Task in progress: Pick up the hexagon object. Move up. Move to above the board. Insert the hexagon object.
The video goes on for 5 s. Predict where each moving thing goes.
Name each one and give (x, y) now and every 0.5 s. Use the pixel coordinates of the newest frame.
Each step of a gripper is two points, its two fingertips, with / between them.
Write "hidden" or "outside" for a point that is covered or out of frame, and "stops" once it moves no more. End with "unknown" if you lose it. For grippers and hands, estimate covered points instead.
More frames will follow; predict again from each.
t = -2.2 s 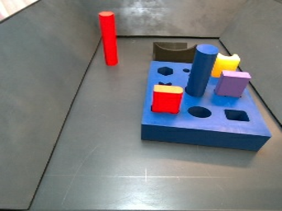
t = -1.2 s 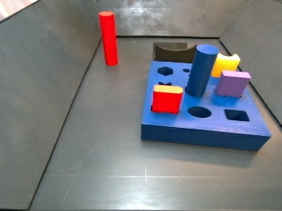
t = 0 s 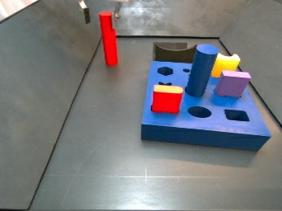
red hexagonal peg: (109, 39) (109, 39) (107, 39) (107, 39) (107, 34) (104, 21) (102, 8) (99, 0) (98, 0) (103, 0) (122, 0)
gripper: (115, 28)/(90, 24) (119, 35)/(95, 30) (112, 34)/(102, 32) (113, 34)/(102, 31) (112, 28)/(101, 26) (110, 13)/(99, 11) outside outside outside outside outside

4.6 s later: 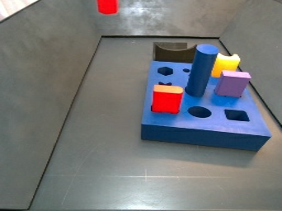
red hexagonal peg: (105, 0) (126, 0) (139, 9) (151, 17) (164, 26) (169, 33) (171, 37) (172, 38) (171, 39) (171, 40) (168, 43)
gripper: outside outside outside outside (175, 19)/(158, 17) (180, 28)/(163, 27) (183, 30)/(166, 29) (184, 31)/(167, 31) (182, 33)/(165, 33) (181, 33)/(165, 33) (179, 34)/(163, 34)

